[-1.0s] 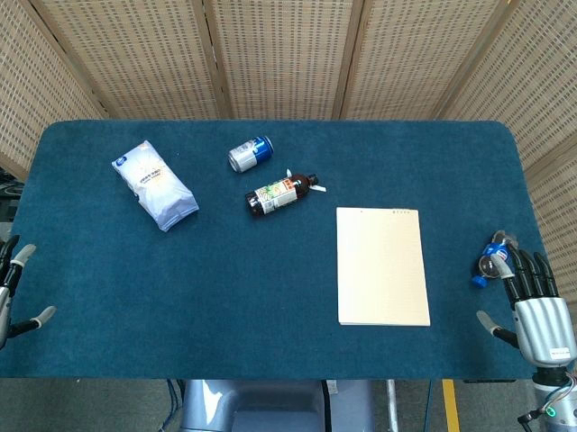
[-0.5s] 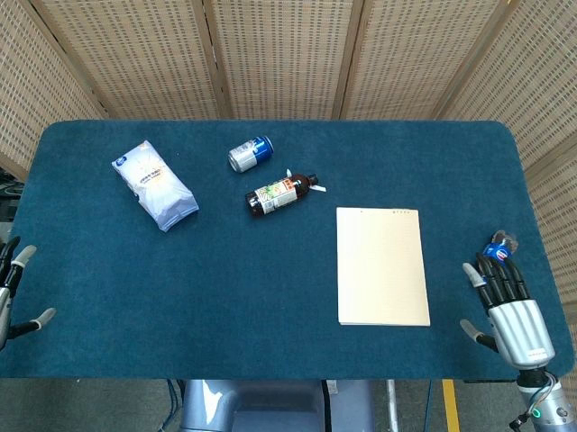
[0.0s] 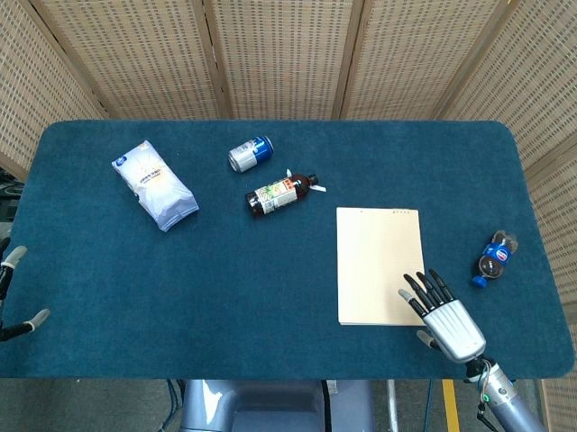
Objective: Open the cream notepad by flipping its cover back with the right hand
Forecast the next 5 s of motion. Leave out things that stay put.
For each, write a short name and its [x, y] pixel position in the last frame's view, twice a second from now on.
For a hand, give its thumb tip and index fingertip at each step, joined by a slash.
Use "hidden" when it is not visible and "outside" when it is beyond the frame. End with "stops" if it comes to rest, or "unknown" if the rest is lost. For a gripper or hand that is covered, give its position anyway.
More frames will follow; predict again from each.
cream notepad: [381, 266] [381, 266] [381, 266] [381, 266] [380, 263] [372, 251] [369, 246] [367, 258] [365, 281] [362, 309] [363, 311]
right hand: [418, 332]/[400, 291] [410, 328]/[393, 294] [407, 325]/[397, 301] [407, 328]/[396, 304] [407, 322]/[396, 297] [398, 303]/[384, 274] [393, 291]/[378, 262] [387, 291]/[378, 271] [390, 311]/[381, 294] [393, 335]/[384, 319] [390, 284]/[386, 264]

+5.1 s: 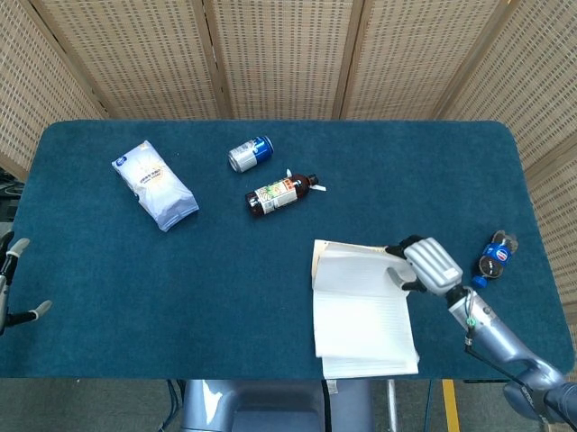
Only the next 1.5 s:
cream notepad: [363, 310] [366, 279] [367, 267] [363, 265]
right hand: [389, 270]/[387, 249] [401, 220]/[408, 197] [405, 196]/[414, 173] [397, 190]/[407, 141]

